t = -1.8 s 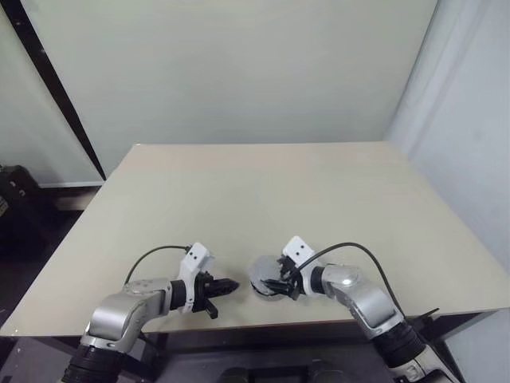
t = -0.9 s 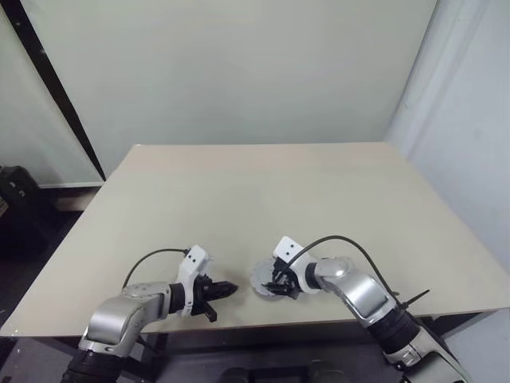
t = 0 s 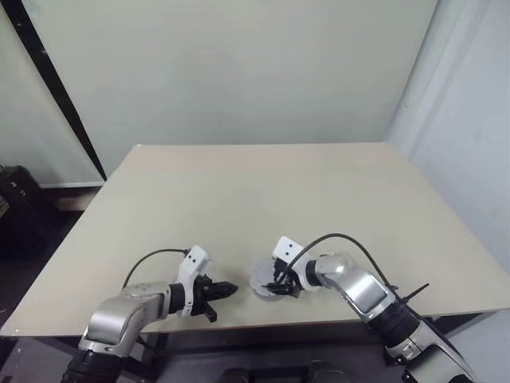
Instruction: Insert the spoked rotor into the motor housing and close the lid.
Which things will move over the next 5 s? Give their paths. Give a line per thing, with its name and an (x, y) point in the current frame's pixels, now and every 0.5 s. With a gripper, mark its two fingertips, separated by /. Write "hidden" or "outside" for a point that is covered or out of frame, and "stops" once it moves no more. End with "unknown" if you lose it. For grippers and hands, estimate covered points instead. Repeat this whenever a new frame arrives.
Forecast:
gray motor housing lid: (269, 277) (269, 277) (269, 278) (271, 278) (272, 278) (273, 278) (272, 278) (270, 278) (263, 278) (259, 277) (258, 278)
left gripper: (238, 287)/(237, 286) (239, 286)/(237, 285) (250, 280)/(248, 278) (256, 280)/(253, 278) (259, 280)/(257, 279) (260, 281)/(258, 279) (260, 281)/(258, 279) (258, 281)/(255, 280) (250, 281)/(248, 279) (245, 279)/(243, 278) (246, 272)/(233, 268)
right gripper: (261, 286)/(275, 265) (262, 286)/(275, 263) (261, 287)/(273, 263) (263, 288)/(273, 261) (266, 283)/(275, 258) (272, 252)/(279, 247) (278, 263)/(286, 264) (272, 263)/(284, 275) (269, 268)/(278, 278) (268, 271)/(274, 277) (266, 272)/(273, 278)

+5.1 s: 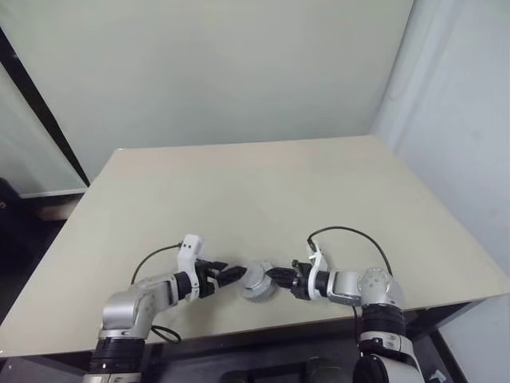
gray motor housing lid: (258, 278) (254, 267) (251, 257) (249, 252) (246, 246) (249, 244) (237, 237) (209, 235) (191, 237) (190, 238) (187, 241)
gray motor housing: (260, 284) (256, 273) (252, 264) (250, 258) (247, 253) (250, 251) (239, 242) (211, 240) (193, 241) (192, 242) (189, 245)
left gripper: (247, 269)/(229, 264) (236, 260)/(232, 264) (239, 247)/(235, 256) (243, 245)/(238, 255) (244, 241)/(239, 252) (246, 239)/(242, 250) (235, 231)/(232, 242) (211, 230)/(206, 239) (196, 231)/(188, 238) (198, 231)/(184, 238) (199, 228)/(179, 232)
right gripper: (265, 273)/(273, 278) (268, 262)/(273, 271) (266, 253)/(271, 263) (263, 248)/(268, 258) (261, 244)/(266, 254) (262, 237)/(271, 250) (264, 239)/(280, 235) (261, 258)/(274, 242) (261, 269)/(271, 246) (263, 267)/(274, 245) (267, 262)/(279, 242)

